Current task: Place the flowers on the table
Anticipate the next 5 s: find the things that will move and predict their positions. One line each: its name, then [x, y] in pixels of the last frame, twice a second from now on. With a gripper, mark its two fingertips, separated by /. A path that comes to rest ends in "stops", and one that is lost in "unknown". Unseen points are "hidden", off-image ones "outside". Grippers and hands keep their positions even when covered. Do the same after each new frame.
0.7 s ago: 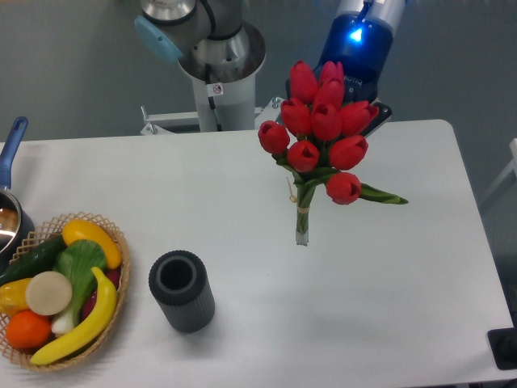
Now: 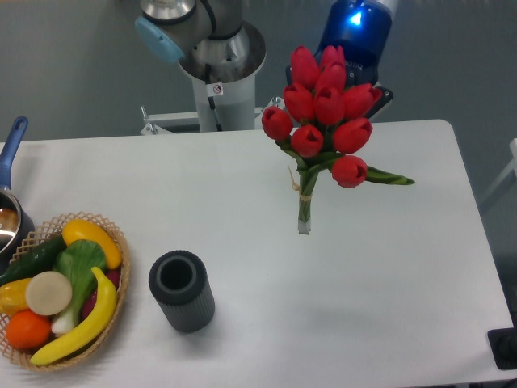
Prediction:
red tulip bouquet: [324, 129] [324, 128] [321, 133] [309, 165] [301, 179] [302, 186] [295, 203] [282, 221] [276, 229] [272, 234] [270, 237]
gripper: [322, 156]/[309, 152] [326, 148]/[312, 145] [323, 157]/[312, 155] [316, 170]/[308, 169] [311, 175]/[304, 174] [317, 174]/[311, 172] [311, 187]/[304, 186] [297, 207]/[291, 204] [294, 214]/[285, 210] [320, 220]/[283, 204] [340, 208]/[296, 194]

